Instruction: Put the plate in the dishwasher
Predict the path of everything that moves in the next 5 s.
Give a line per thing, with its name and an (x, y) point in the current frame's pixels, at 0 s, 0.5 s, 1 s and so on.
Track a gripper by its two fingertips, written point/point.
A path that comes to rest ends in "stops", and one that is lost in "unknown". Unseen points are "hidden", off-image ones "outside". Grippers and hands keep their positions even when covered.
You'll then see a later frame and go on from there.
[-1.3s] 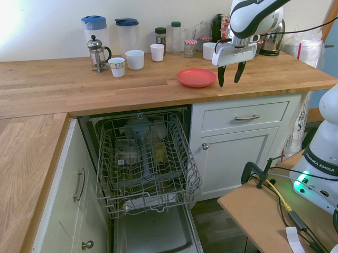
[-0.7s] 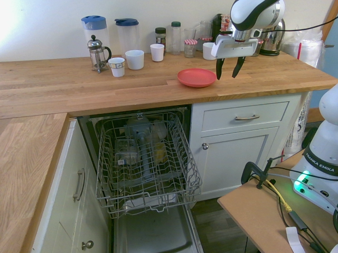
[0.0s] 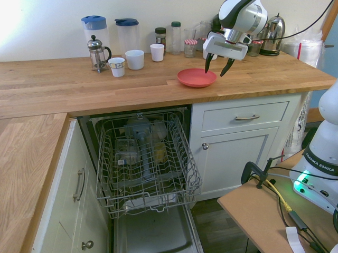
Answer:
red plate: (196, 77) (196, 77) (196, 77) (193, 77) (190, 71) (186, 63) (176, 52) (159, 64) (151, 72) (128, 76) (110, 79)
robot gripper: (206, 73)/(221, 76) (203, 72)/(218, 76) (201, 72)/(215, 76) (202, 73)/(211, 75) (203, 69)/(208, 70) (203, 60)/(204, 61) (192, 42)/(193, 42) (169, 44)/(170, 43) (157, 50)/(157, 48) (128, 55)/(128, 53) (110, 60)/(110, 58)

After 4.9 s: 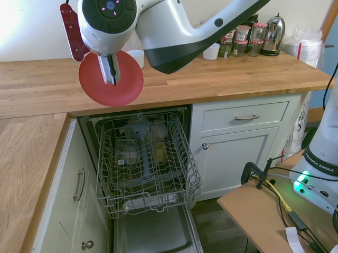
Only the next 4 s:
red plate: (111, 77) (113, 85) (117, 105) (122, 132) (128, 150) (128, 158) (127, 163) (127, 167) (126, 171)
robot gripper: (110, 58)/(110, 56) (113, 70)/(112, 68) (118, 95)/(117, 94) (124, 127)/(123, 125) (129, 148)/(128, 146) (129, 157)/(128, 155) (128, 163)/(127, 161) (127, 168)/(126, 167) (126, 174)/(125, 172)

